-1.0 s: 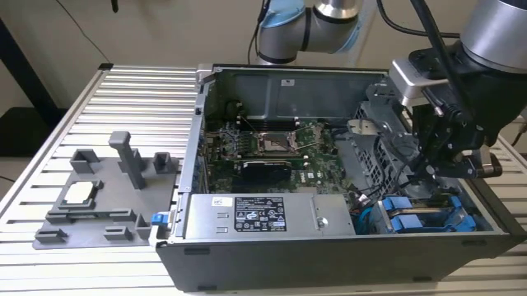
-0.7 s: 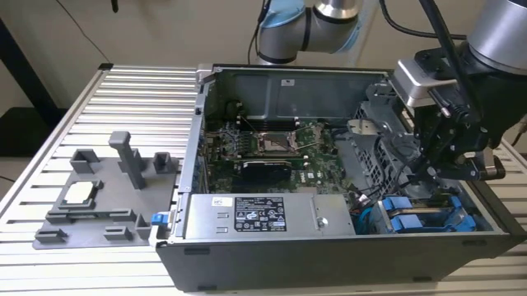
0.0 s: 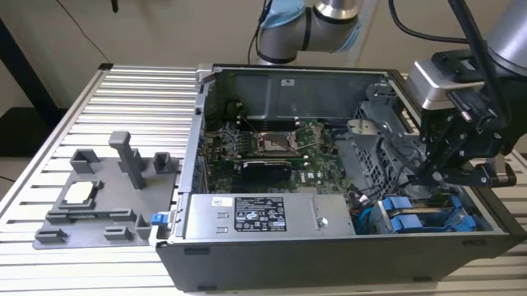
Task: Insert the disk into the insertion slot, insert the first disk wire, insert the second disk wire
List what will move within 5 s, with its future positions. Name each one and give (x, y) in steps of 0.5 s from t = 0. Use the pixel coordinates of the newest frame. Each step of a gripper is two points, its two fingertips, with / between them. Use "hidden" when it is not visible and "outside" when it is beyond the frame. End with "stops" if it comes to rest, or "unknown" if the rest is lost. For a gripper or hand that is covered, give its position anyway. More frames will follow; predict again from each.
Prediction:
gripper: (425, 177)/(427, 181) (431, 182)/(434, 186) (431, 185)/(434, 189) (429, 187)/(431, 191) (428, 189)/(430, 193) (427, 190)/(429, 194) (426, 192)/(428, 196) stops

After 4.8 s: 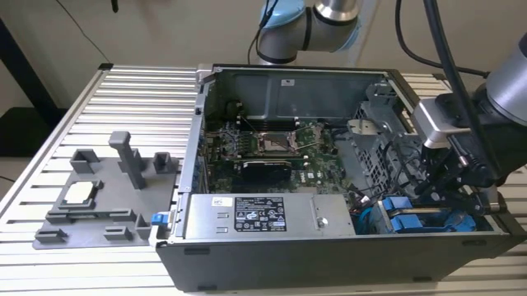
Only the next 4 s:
gripper: (424, 194)/(426, 197) (423, 194)/(425, 198) (422, 196)/(424, 199) (422, 196)/(424, 200) (421, 193)/(425, 202) (422, 191)/(427, 200) (425, 187)/(430, 196) (431, 180)/(436, 190) (436, 174)/(441, 183)

